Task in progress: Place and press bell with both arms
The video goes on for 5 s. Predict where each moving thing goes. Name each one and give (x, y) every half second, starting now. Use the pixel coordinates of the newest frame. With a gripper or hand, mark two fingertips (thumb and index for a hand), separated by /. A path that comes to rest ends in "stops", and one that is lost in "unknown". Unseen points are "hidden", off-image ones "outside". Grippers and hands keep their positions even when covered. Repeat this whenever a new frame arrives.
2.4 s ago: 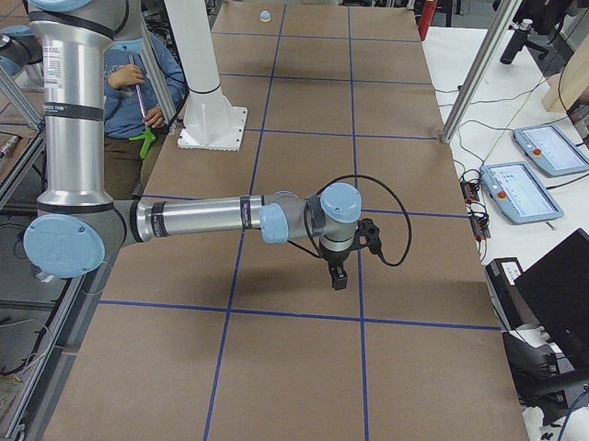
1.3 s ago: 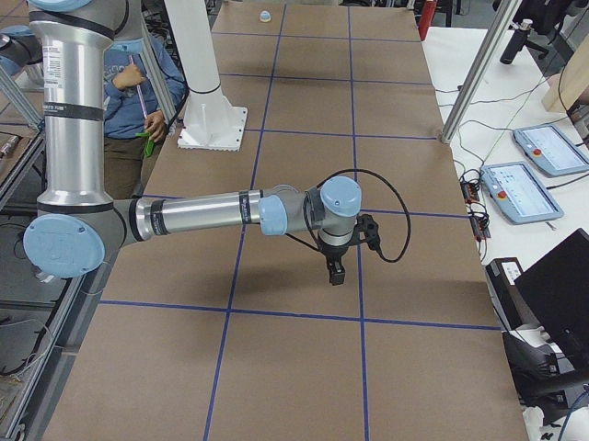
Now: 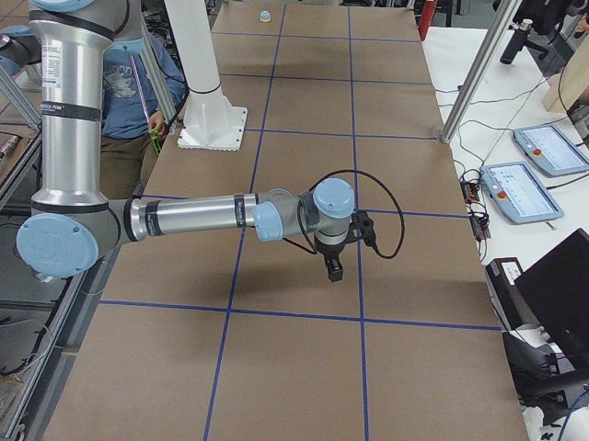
robot's left gripper: outside outside/(280, 4) (264, 1)/(265, 8) (256, 4)/(258, 10) (258, 8)/(261, 13) stops
robot's right gripper: (323, 248)/(332, 277) (322, 245)/(330, 273) (321, 239)/(328, 268) (321, 232)/(329, 261) stops

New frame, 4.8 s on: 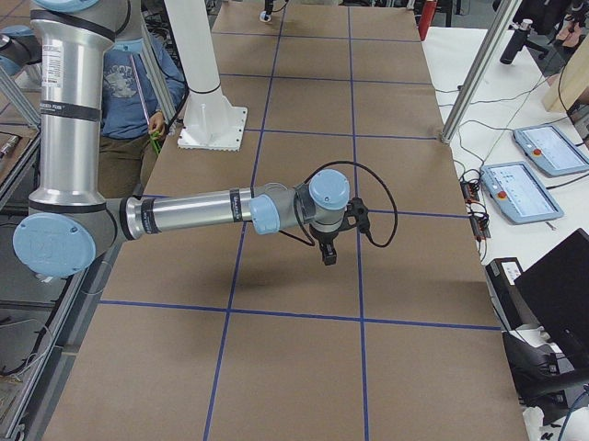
small blue and white bell: (265, 17) (271, 16) (278, 15) (284, 14) (298, 31) (312, 50) (325, 70) (324, 92) (323, 115) (322, 126) (321, 128)
hand on the left: outside outside outside (127, 58)/(132, 64) (130, 63)/(135, 70) (133, 68)/(139, 77) (136, 73)/(143, 83) outside outside outside outside
robot's left gripper: (262, 11)/(262, 17) (261, 12)/(262, 17) (266, 15)/(266, 19) (277, 13)/(278, 17) (298, 13)/(300, 17) (316, 32)/(318, 37) (320, 67)/(323, 74) (320, 99)/(322, 107) (319, 120)/(321, 129) (317, 124)/(319, 133) (317, 126)/(319, 135)

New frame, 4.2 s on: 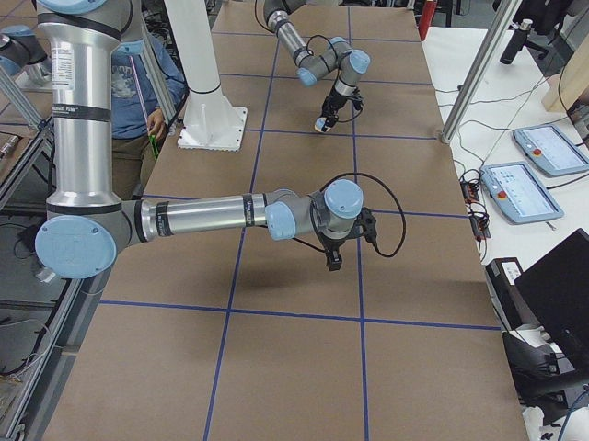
hand on the left: outside outside outside (136, 67)/(142, 77) (137, 69)/(143, 79) (125, 70)/(130, 78) (109, 70)/(115, 76) (123, 71)/(128, 80) (139, 73)/(144, 85) stops
robot's left gripper: (318, 122)/(320, 131) (317, 125)/(319, 134) (316, 126)/(318, 135) (315, 127)/(317, 136) (314, 127)/(316, 137) (316, 124)/(319, 136) (322, 105)/(326, 115) (317, 70)/(319, 78) (316, 51)/(317, 57) stops
robot's right gripper: (324, 235)/(330, 264) (324, 236)/(330, 264) (324, 237)/(329, 265) (324, 237)/(329, 265) (324, 236)/(330, 265) (335, 223)/(340, 251) (350, 178)/(352, 203) (337, 132)/(335, 151) (325, 121)/(322, 130) (321, 127)/(321, 127) (318, 127)/(318, 127)

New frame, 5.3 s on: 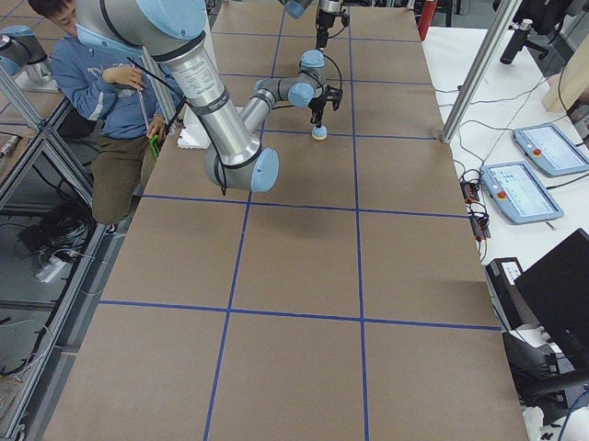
hand on the left: (139, 73)/(144, 86) (118, 63)/(120, 68) (98, 54)/(95, 49) (81, 46)/(76, 34) (81, 47)/(76, 36) outside outside outside outside outside (123, 65)/(127, 71)
hand on the right: (148, 132)/(153, 140) (149, 132)/(153, 140) (149, 132)/(153, 140) (149, 132)/(153, 140) (151, 132)/(154, 139) (150, 132)/(154, 139) (149, 132)/(153, 140) (148, 132)/(153, 140) (145, 129)/(150, 137) (140, 125)/(145, 134) (138, 122)/(143, 132)
robot's left gripper: (315, 49)/(317, 55) (315, 49)/(317, 55) (315, 49)/(317, 55) (321, 38)/(321, 44) (322, 17)/(318, 23) (320, 1)/(315, 8) outside/(312, 1) outside outside outside outside
robot's right gripper: (318, 128)/(318, 128) (317, 124)/(317, 124) (318, 122)/(318, 122) (329, 149)/(329, 149) (334, 199)/(334, 201) (320, 240)/(322, 254) (306, 255)/(309, 285) (306, 260)/(310, 291) (311, 256)/(317, 286) stops

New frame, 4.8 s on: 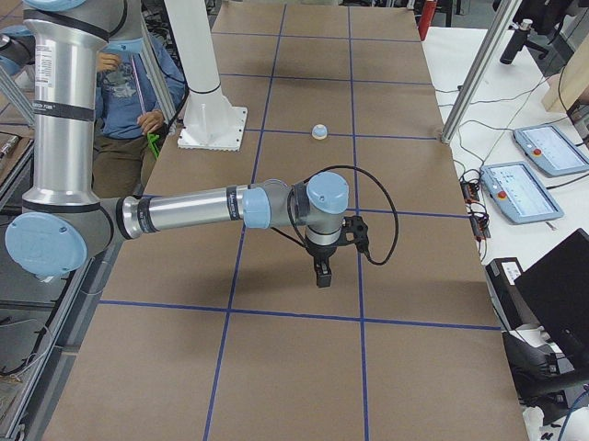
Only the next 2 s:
hand on the left: (117, 57)/(121, 62) (129, 74)/(134, 80) (141, 91)/(147, 98) (144, 100)/(150, 107) (144, 104)/(149, 111)
robot's right gripper: (315, 253)/(320, 283) (314, 256)/(319, 286) (313, 257)/(318, 287) (312, 263)/(316, 293) (313, 272)/(316, 302)

